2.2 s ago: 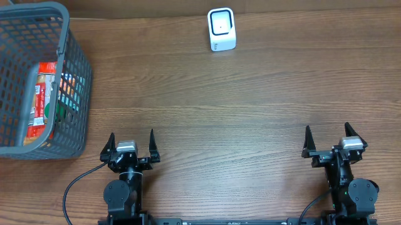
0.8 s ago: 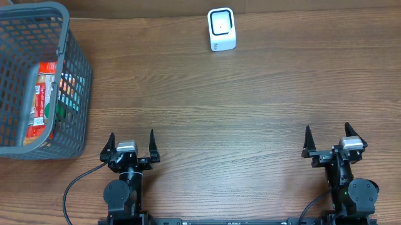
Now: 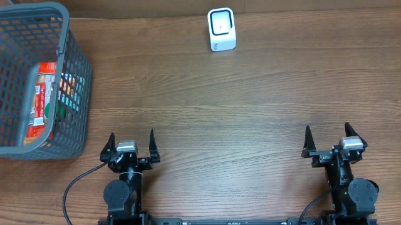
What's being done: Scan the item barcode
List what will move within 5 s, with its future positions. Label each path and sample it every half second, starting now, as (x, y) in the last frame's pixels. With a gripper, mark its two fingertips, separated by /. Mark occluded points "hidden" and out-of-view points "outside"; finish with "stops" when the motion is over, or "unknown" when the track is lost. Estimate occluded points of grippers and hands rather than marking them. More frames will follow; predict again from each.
robot's left gripper: (117, 134)/(150, 132) (117, 134)/(150, 132) (117, 134)/(150, 132) (117, 134)/(150, 132) (117, 134)/(150, 132) (120, 136)/(152, 133) (116, 130)/(153, 132) (114, 70)/(152, 72) (43, 35)/(70, 15) outside/(7, 78) (22, 129)/(42, 102)

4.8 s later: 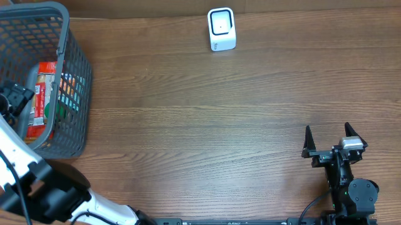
robot's left gripper: (8, 130)/(28, 99) (39, 131)/(58, 106) (45, 127)/(64, 103) (44, 121)/(63, 98) (55, 123)/(73, 101) (54, 123)/(73, 102) (55, 126)/(70, 110) (60, 129)/(71, 117) (22, 100)/(35, 85) (17, 61)/(32, 46) (133, 35)/(154, 30)

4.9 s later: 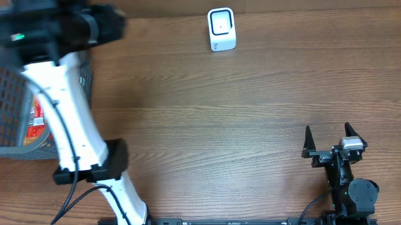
green-lidded jar: hidden (226, 86) (250, 111) (253, 112) (256, 113) (259, 114) (259, 114) (259, 114) (260, 116) (261, 118) (263, 120)
robot's left gripper: (105, 30)/(126, 23) (212, 81)/(232, 79) (241, 114)/(258, 112) (254, 119)/(271, 115) (253, 120)/(274, 117) (250, 111)/(272, 110) (250, 84)/(250, 84) (243, 89)/(244, 89) (251, 106)/(251, 106) (252, 108)/(252, 108) (258, 113)/(258, 113)

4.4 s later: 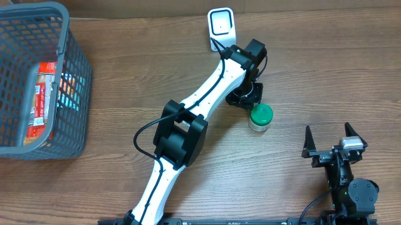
robot's left gripper: (250, 109)/(250, 109) (257, 112)/(257, 112) (251, 95)/(251, 95) (96, 14)/(123, 2) outside/(7, 47) (3, 92)/(28, 67) (38, 88)/(62, 73) (51, 89)/(70, 80) (52, 88)/(71, 79) (62, 93)/(79, 85) (60, 92)/(78, 84)

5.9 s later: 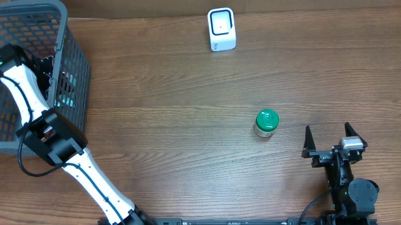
teal pouch: (64, 90) (50, 80) (35, 51) (88, 41) (182, 71) (219, 103) (233, 117) stops
small orange packet: hidden (46, 69) (24, 38) (77, 26) (168, 41) hidden hidden (234, 108) stops
robot's left gripper: (64, 93)/(74, 89) (51, 83)/(60, 78) (19, 54)/(29, 47) (80, 25)/(87, 22) (207, 82)/(213, 83) (233, 115)/(237, 115) (225, 119)/(241, 120) (221, 113)/(245, 116) (174, 52)/(209, 56) (57, 58)/(94, 42) outside/(29, 74)

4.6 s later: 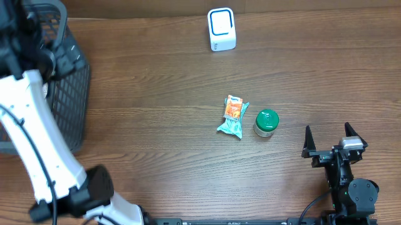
slim red sachet: hidden hidden (36, 101) (36, 101) (36, 101) hidden (24, 115) stops
robot's left gripper: (46, 76)/(81, 57) outside/(14, 71) outside/(27, 84) (18, 107)/(46, 94) (34, 115)/(59, 103) (41, 112)/(50, 107) outside outside/(20, 70) (17, 105)/(46, 95) (22, 109)/(50, 102) (23, 110)/(51, 104)

